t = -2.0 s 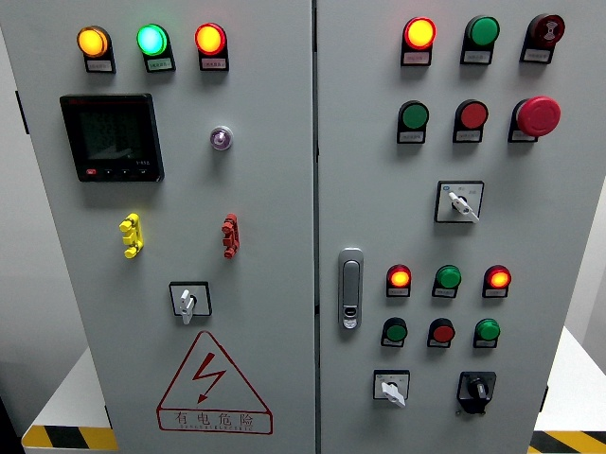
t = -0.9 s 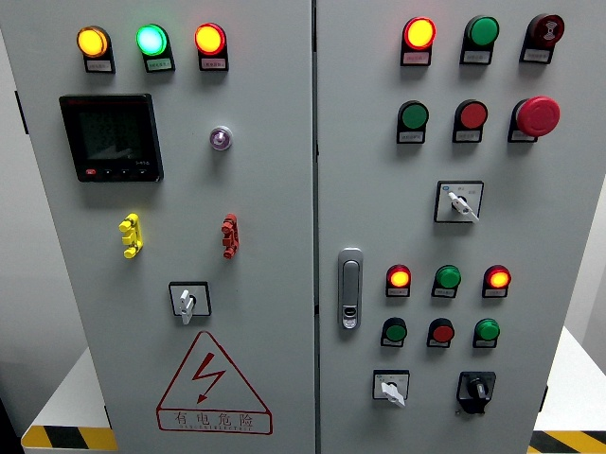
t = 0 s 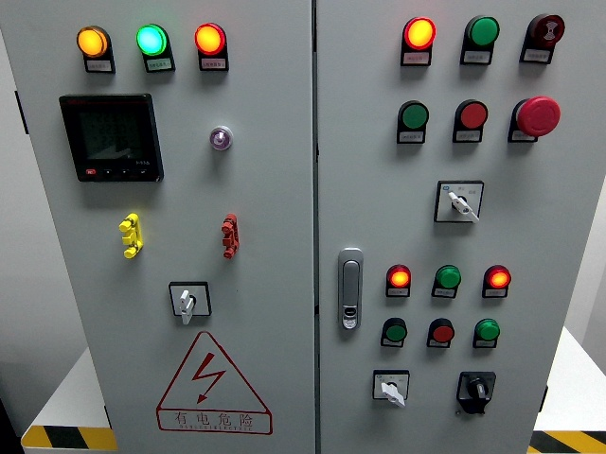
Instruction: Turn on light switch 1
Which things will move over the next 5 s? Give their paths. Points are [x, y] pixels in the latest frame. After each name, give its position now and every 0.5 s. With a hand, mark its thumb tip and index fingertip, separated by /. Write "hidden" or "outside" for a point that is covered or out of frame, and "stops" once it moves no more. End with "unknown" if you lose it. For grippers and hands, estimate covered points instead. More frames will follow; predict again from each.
grey robot hand: outside outside outside [187, 437]/[187, 407] [190, 413]/[185, 389] [191, 376]/[182, 362] [192, 346]/[180, 339] [192, 331]/[178, 327] [188, 319]/[174, 322] [192, 314]/[178, 317] [194, 309]/[179, 313]

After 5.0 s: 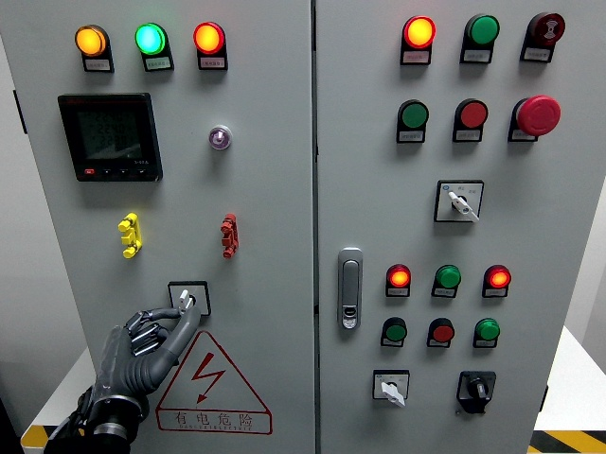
grey robot hand: [194, 309]/[179, 313] [196, 306]/[180, 312] [195, 304]/[179, 314] [194, 302]/[179, 313] [194, 301]/[179, 312] [195, 301]/[180, 313] [194, 299]/[180, 313] [193, 298]/[179, 312] [193, 294]/[178, 310] stops

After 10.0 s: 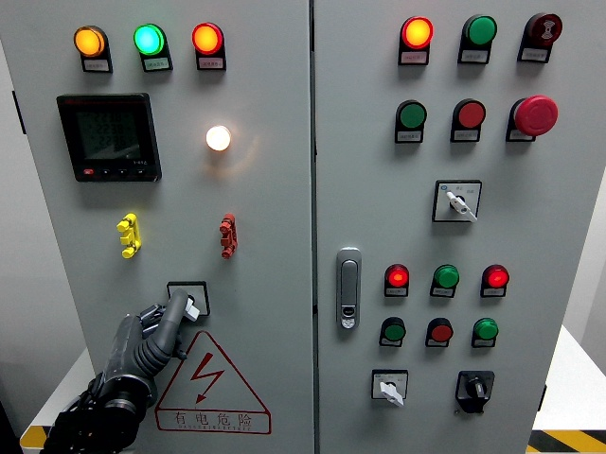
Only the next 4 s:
grey robot hand: [181, 293]/[176, 310] [181, 293]/[176, 310] [186, 294]/[178, 312] [199, 293]/[180, 311] [199, 299]/[180, 317] [200, 310]/[182, 326] [196, 356]/[179, 369] [184, 411]/[168, 423] outside

